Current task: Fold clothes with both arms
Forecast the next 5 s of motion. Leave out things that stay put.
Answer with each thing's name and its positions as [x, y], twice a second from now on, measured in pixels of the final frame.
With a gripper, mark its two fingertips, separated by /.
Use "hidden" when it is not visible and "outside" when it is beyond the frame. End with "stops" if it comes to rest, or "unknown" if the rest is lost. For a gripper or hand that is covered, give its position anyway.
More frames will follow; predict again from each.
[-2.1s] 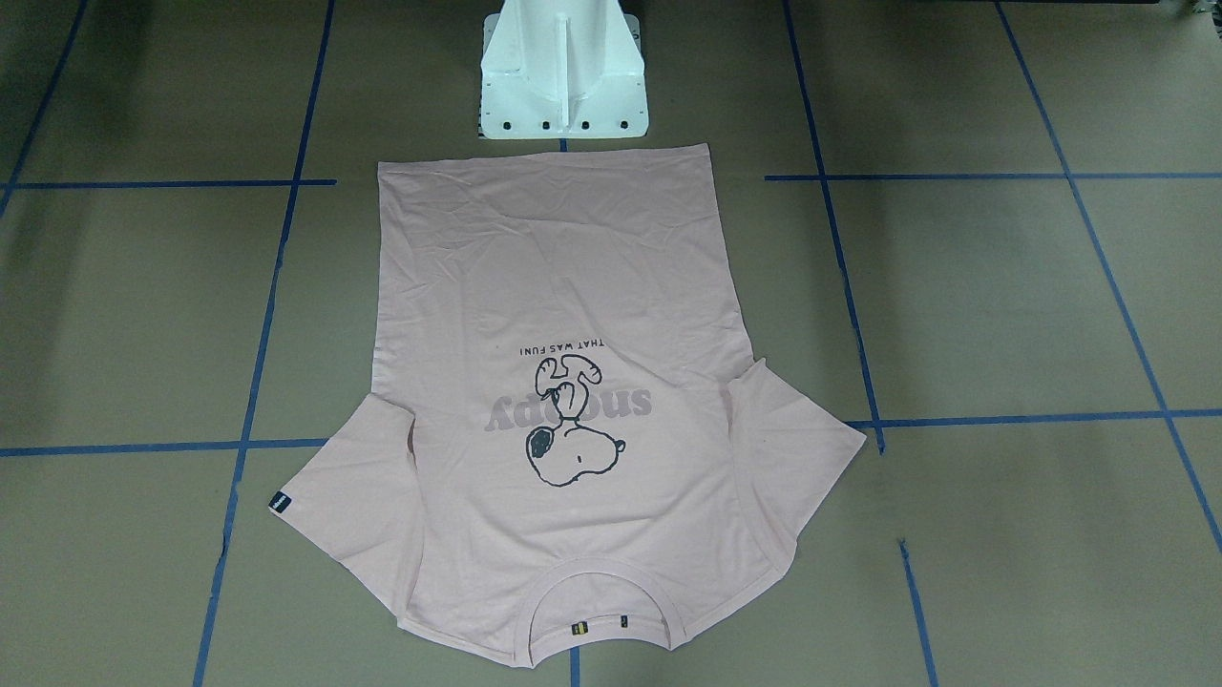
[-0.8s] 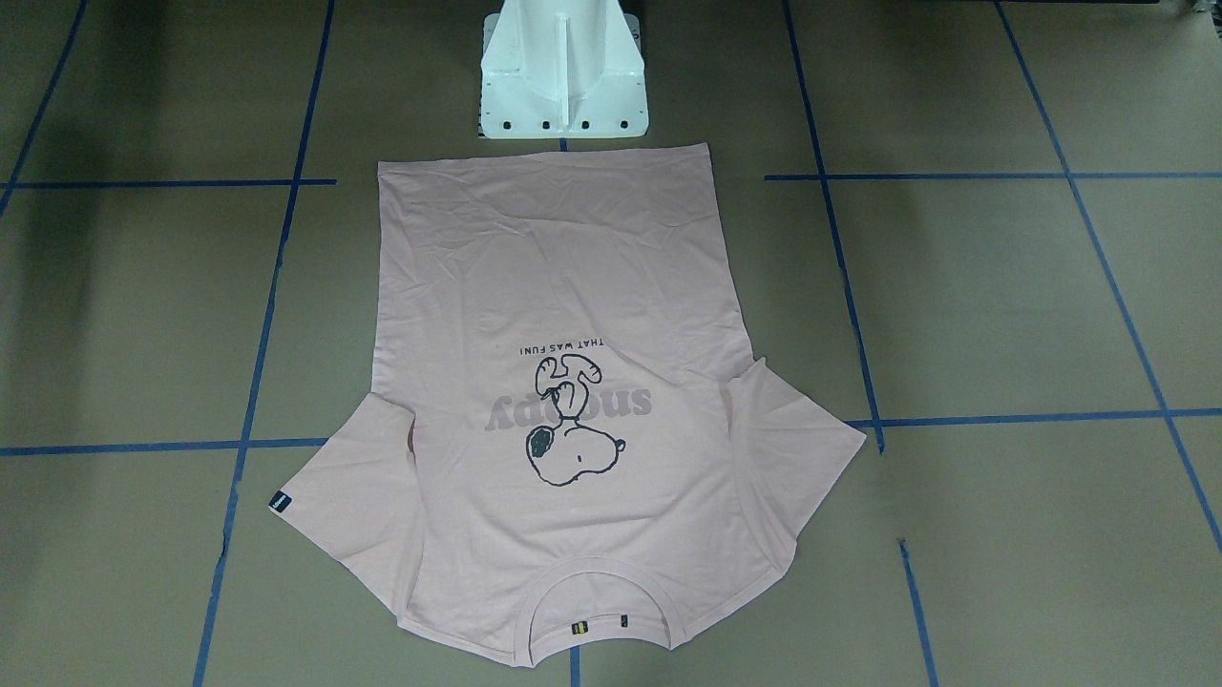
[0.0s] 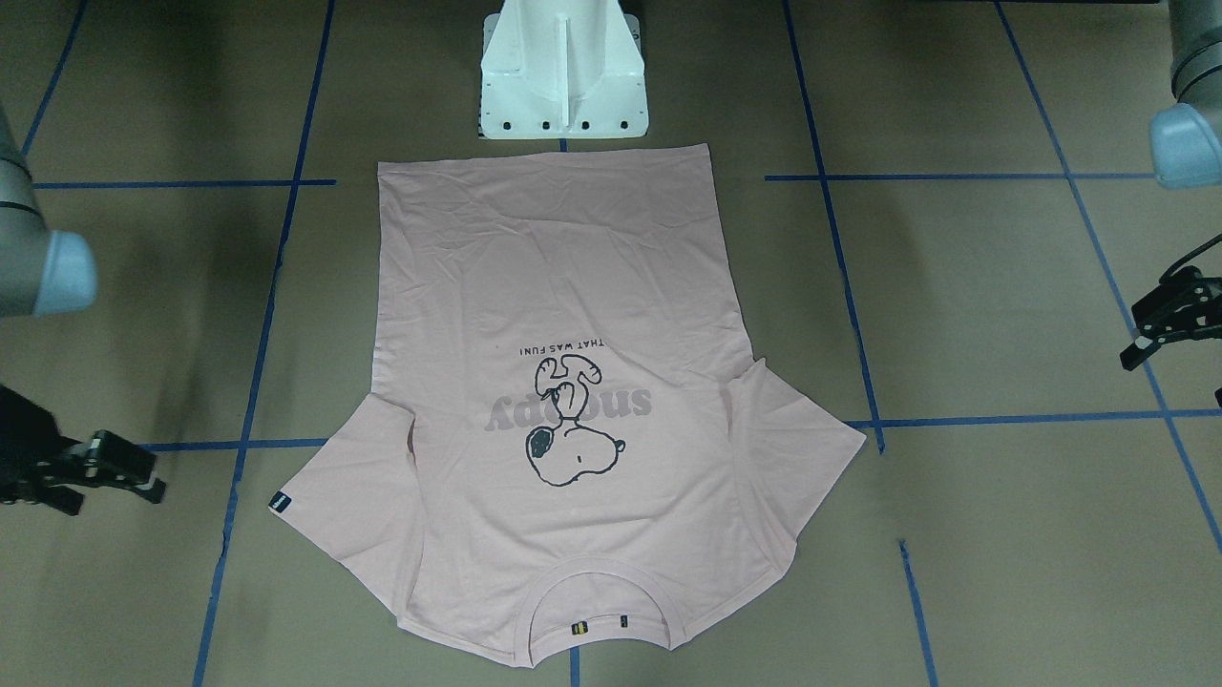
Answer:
robot's left gripper: [1211, 405]/[1122, 370] [1189, 411]/[1102, 379] [1190, 411]/[1103, 378] [1189, 409]/[1103, 377] [1189, 408]/[1103, 376] [1192, 408]/[1105, 376] [1194, 408]/[1107, 376] [1195, 407]/[1108, 375] [1193, 408]/[1106, 376] [1100, 417]/[1022, 401] [932, 415]/[867, 420]
robot's right gripper: [180, 504]/[102, 515] [299, 498]/[223, 507] [317, 512]/[241, 519] [315, 511]/[241, 518] [312, 509]/[254, 516] [293, 515]/[291, 515] [368, 484]/[367, 485] [495, 473]/[494, 473] [538, 488]/[500, 495] [528, 434]/[450, 442] [393, 382]/[308, 382]

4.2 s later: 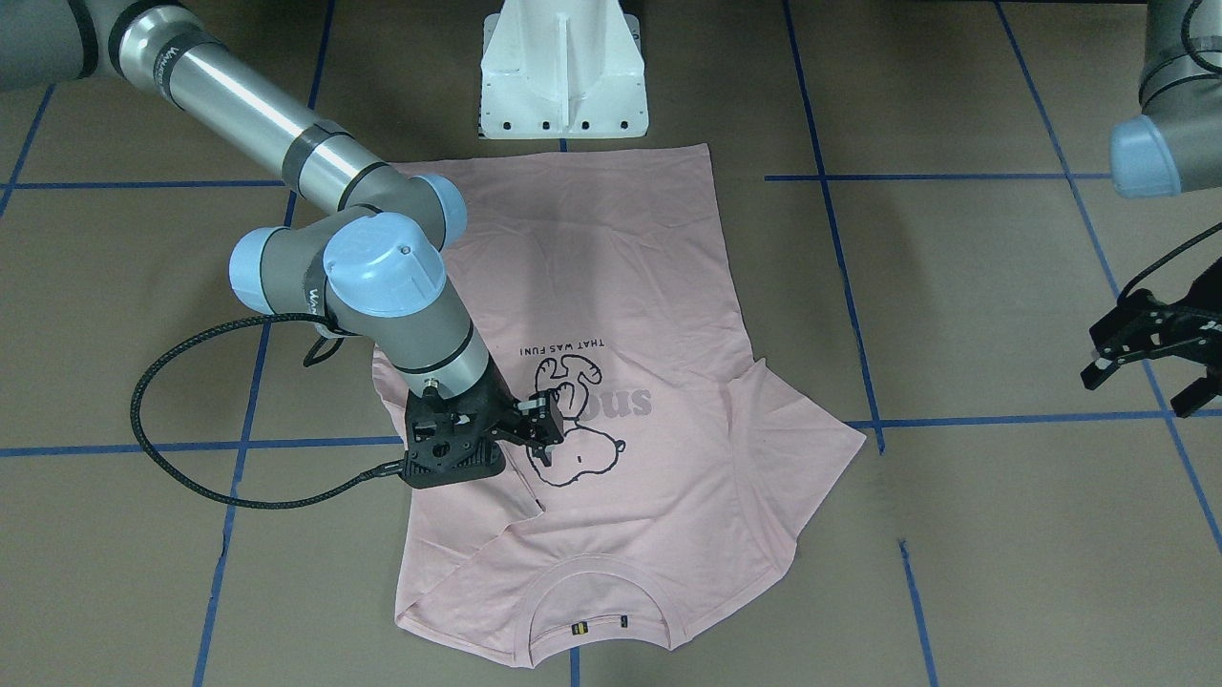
robot's left gripper: [1176, 411]/[1091, 384] [1004, 418]/[934, 415] [905, 417]/[843, 426] [890, 435]/[831, 445] [888, 438]/[832, 448] [884, 439]/[832, 448] [872, 444]/[842, 449] [846, 440]/[846, 441] [775, 407]/[775, 407] [696, 445]/[695, 445] [652, 470]/[651, 470]
robot's right gripper: [551, 473]/[486, 485] [465, 401]/[383, 401] [353, 378]/[266, 382] [343, 375]/[256, 380] stops

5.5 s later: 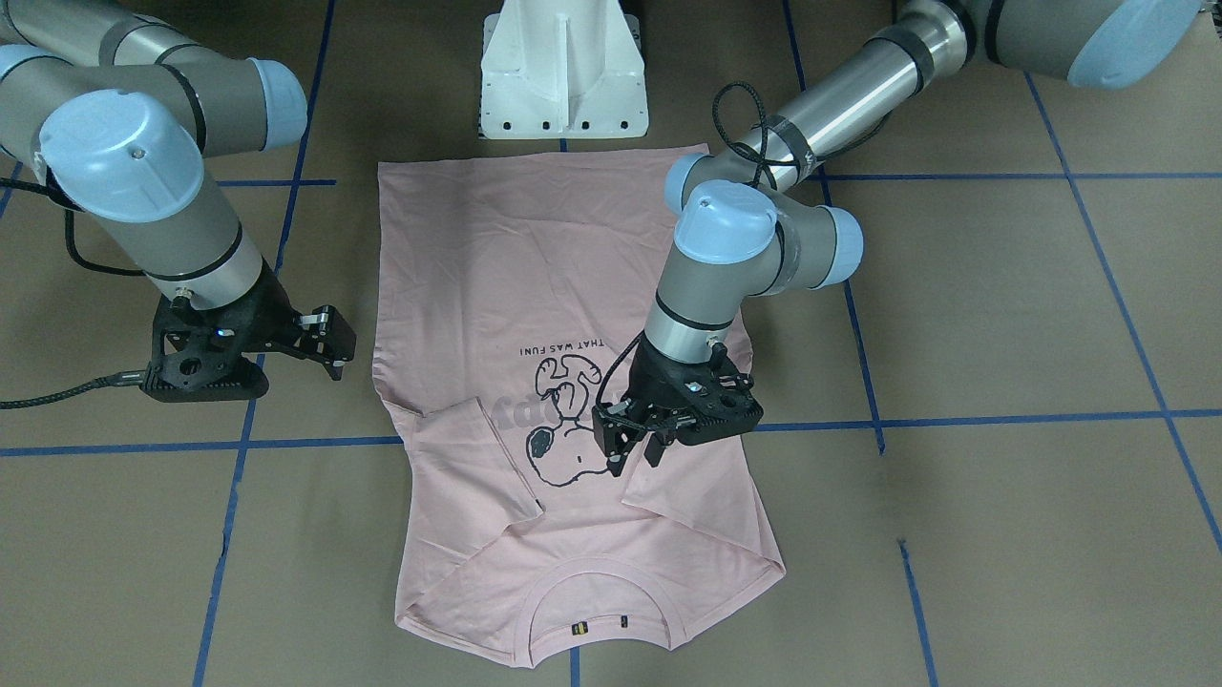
robot's left gripper: [646, 466]/[617, 473] [659, 410]/[595, 419] [707, 310]/[641, 317] [728, 272]/[663, 277] [727, 268]/[663, 273] [727, 267]/[663, 272] [728, 267]/[664, 272] [728, 268]/[664, 273] [728, 259]/[665, 264] [715, 182]/[659, 188] [715, 143]/[665, 157]
robot's right gripper: [337, 378]/[250, 382] [339, 357]/[254, 361] [380, 274]/[307, 274] [419, 207]/[356, 206] [421, 184]/[363, 180] [414, 188]/[355, 184] [412, 188]/[362, 184] [391, 188]/[385, 188] [392, 183]/[391, 183] [399, 178]/[399, 178] [402, 172]/[402, 172]

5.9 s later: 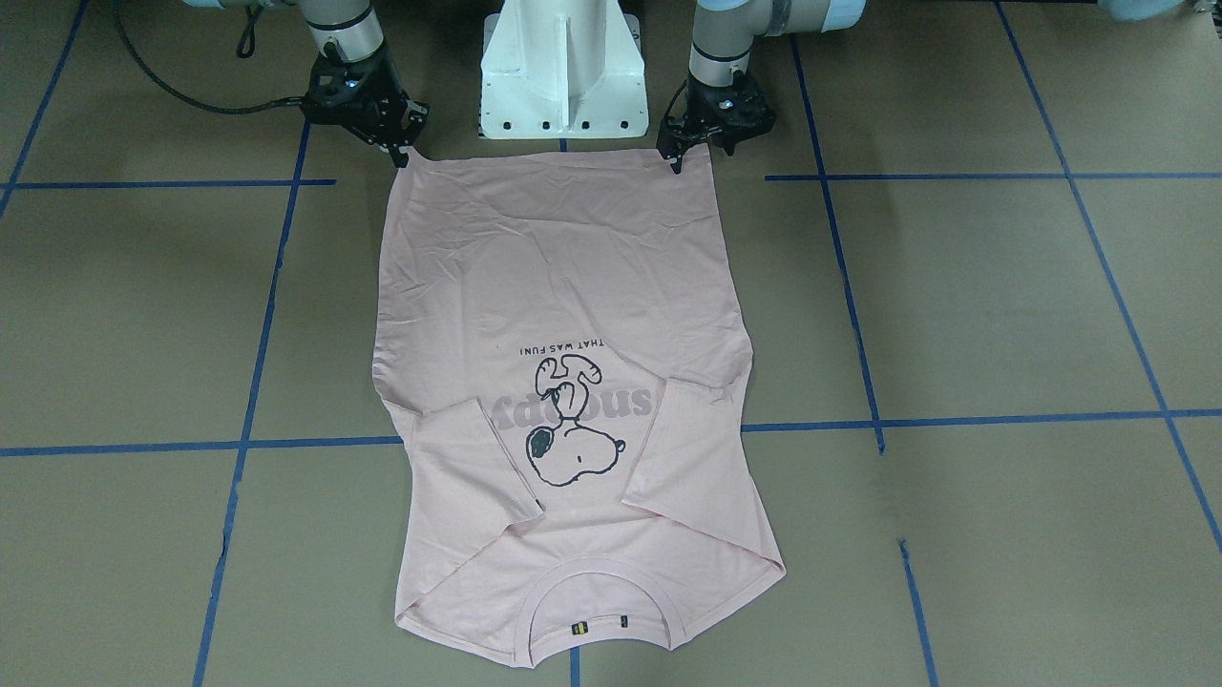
pink Snoopy T-shirt: [569, 401] [570, 401] [571, 401] [569, 387] [566, 362] [563, 336] [560, 315] [556, 298] [561, 341] [565, 371] [568, 379]
robot's left gripper: [724, 157]/[676, 172] [717, 163]/[681, 174] [704, 165]/[689, 170] [700, 167]/[693, 169] [693, 156]/[693, 156] [686, 94]/[685, 94] [691, 41]/[690, 41] [701, 56]/[700, 56] [742, 166]/[741, 166] [769, 300]/[768, 300] [805, 396]/[805, 396]
robot's right gripper: [404, 170]/[404, 170] [403, 171]/[403, 171] [400, 173]/[400, 173] [398, 175]/[398, 175] [394, 172]/[394, 172] [383, 131]/[383, 131] [385, 52]/[385, 52] [380, 90]/[380, 90] [380, 203]/[380, 203] [381, 333]/[381, 333] [355, 446]/[355, 446]

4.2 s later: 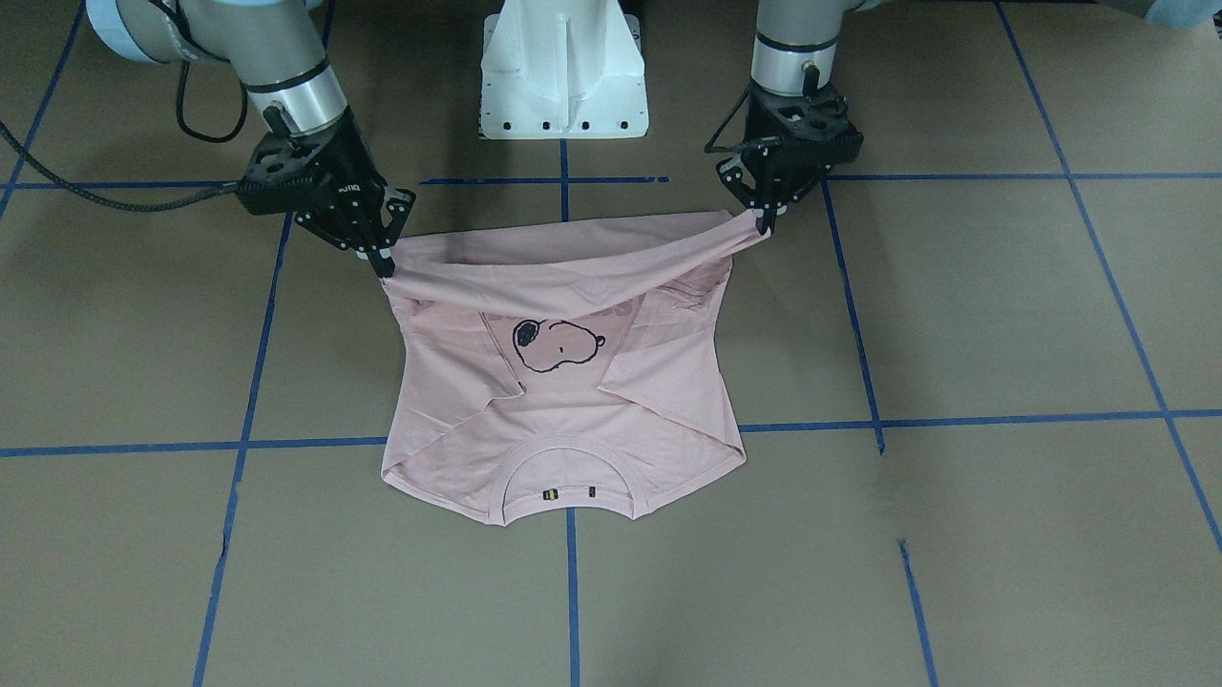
pink Snoopy T-shirt: [563, 366] [566, 375] [569, 383] [571, 387] [571, 387] [571, 387] [571, 387] [571, 387] [571, 387] [563, 375] [539, 339]
robot's left gripper: [762, 227]/[761, 227] [786, 360]/[785, 360] [806, 414]/[805, 414] [790, 424]/[789, 424] [807, 417]/[763, 426] [801, 382]/[729, 392] [790, 363]/[719, 373] [790, 348]/[719, 358] stops
robot's right gripper: [388, 266]/[388, 266] [362, 393]/[362, 393] [362, 470]/[362, 470] [377, 476]/[377, 476] [392, 470]/[356, 472] [389, 391]/[317, 396] [419, 300]/[357, 301] [424, 296]/[370, 298] [403, 304]/[384, 305] [390, 293]/[389, 293] [393, 183]/[392, 184]

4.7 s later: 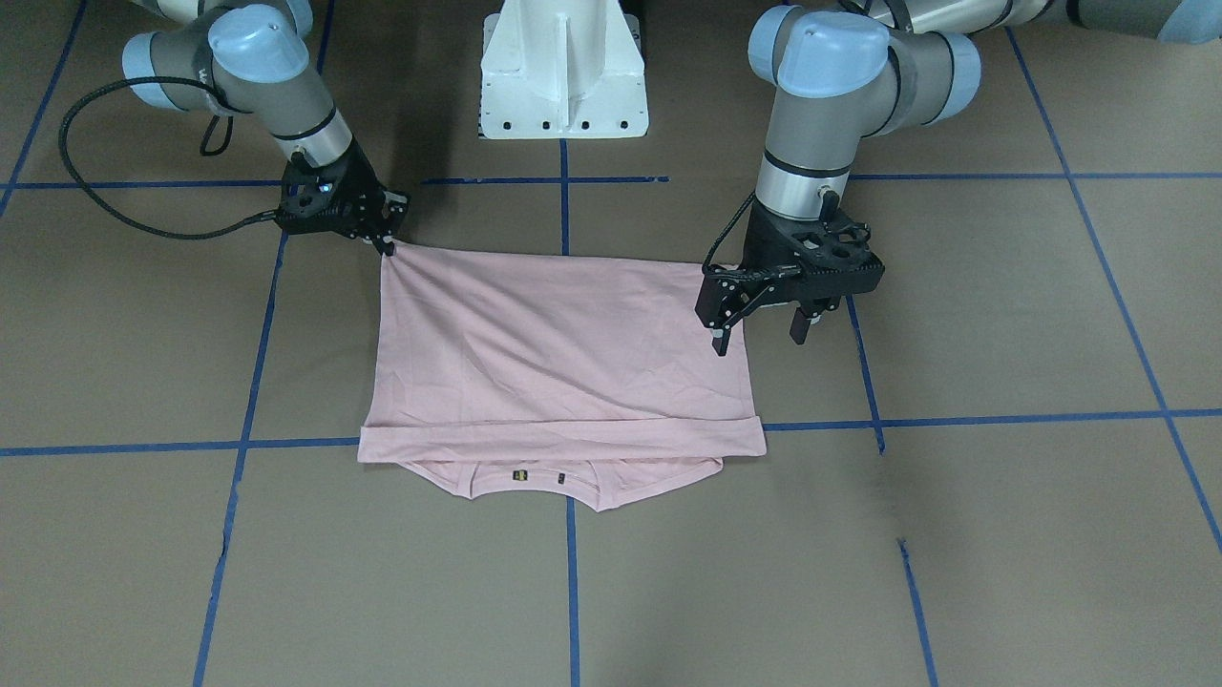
pink Snoopy T-shirt: [559, 370] [530, 326] [500, 281] [495, 273] [495, 273] [495, 273] [495, 273] [500, 279] [513, 294] [529, 317] [548, 348]
robot's left gripper: [793, 344]/[721, 354] [789, 341]/[717, 351] [757, 320]/[688, 328] [690, 247]/[633, 263] [693, 237]/[642, 257] [704, 243]/[660, 261] [698, 249]/[670, 260] [688, 254]/[687, 255] [710, 291]/[710, 292] [720, 377]/[719, 377] [705, 455]/[705, 456]
robot's right gripper: [390, 267]/[390, 267] [398, 150]/[397, 150] [423, 101]/[402, 107] [416, 133]/[357, 147] [403, 152]/[343, 164] [402, 154]/[342, 166] [400, 157]/[340, 168] [398, 161]/[338, 172] [399, 165]/[338, 175] [404, 176]/[344, 185] [403, 182]/[343, 190]

